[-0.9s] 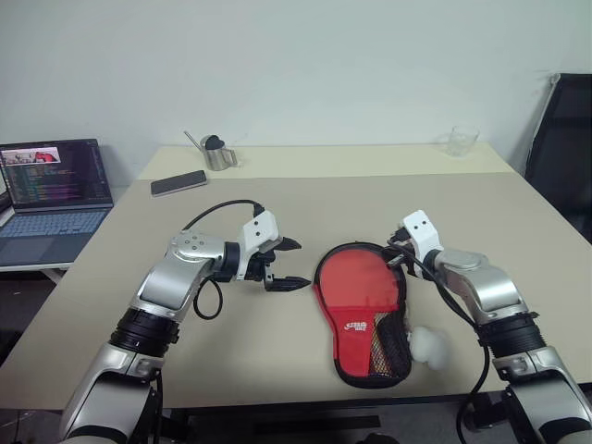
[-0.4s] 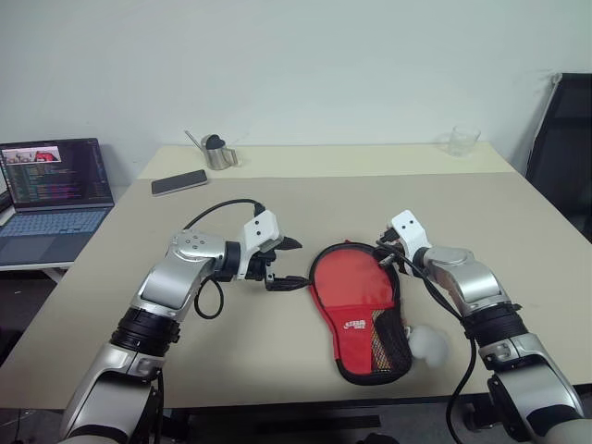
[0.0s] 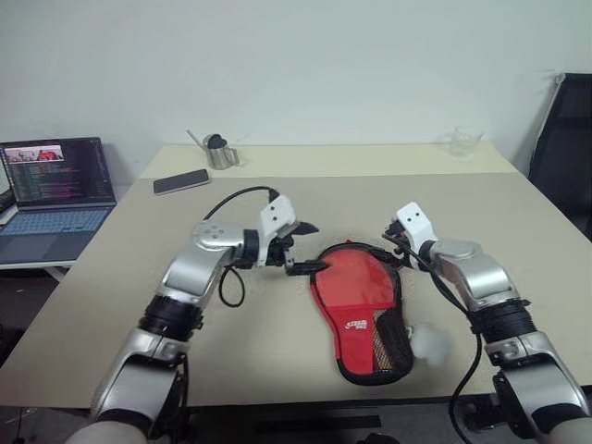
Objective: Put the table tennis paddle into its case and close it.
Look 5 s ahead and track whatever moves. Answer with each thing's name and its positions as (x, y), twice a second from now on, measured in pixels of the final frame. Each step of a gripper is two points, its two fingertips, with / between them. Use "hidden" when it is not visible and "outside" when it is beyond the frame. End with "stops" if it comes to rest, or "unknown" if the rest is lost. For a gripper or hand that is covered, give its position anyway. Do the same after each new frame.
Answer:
red and black paddle case: (364, 312) (370, 313) (373, 314) (375, 314) (376, 314) (376, 314) (376, 314) (376, 314) (376, 314) (372, 314) (367, 313)
white plush keychain: (430, 345) (436, 349) (439, 350) (441, 350) (453, 367) (469, 390) (479, 426) (481, 425) (474, 380) (465, 360) (463, 359)
left gripper: (320, 230)/(330, 265) (363, 245)/(381, 278) (366, 258)/(384, 288) (369, 263)/(386, 292) (369, 262)/(386, 290) (367, 260)/(385, 288) (367, 260)/(385, 288) (367, 259)/(384, 287) (366, 259)/(384, 287) (351, 253)/(368, 280) (240, 224)/(254, 258)
right gripper: (381, 236)/(366, 250) (450, 244)/(426, 267) (448, 297)/(433, 330) (437, 323)/(427, 360) (446, 348)/(438, 379) (462, 375)/(455, 397) (473, 411)/(467, 432) (474, 409)/(468, 432) (467, 368)/(462, 388) (458, 328)/(462, 365) (458, 212)/(454, 239)

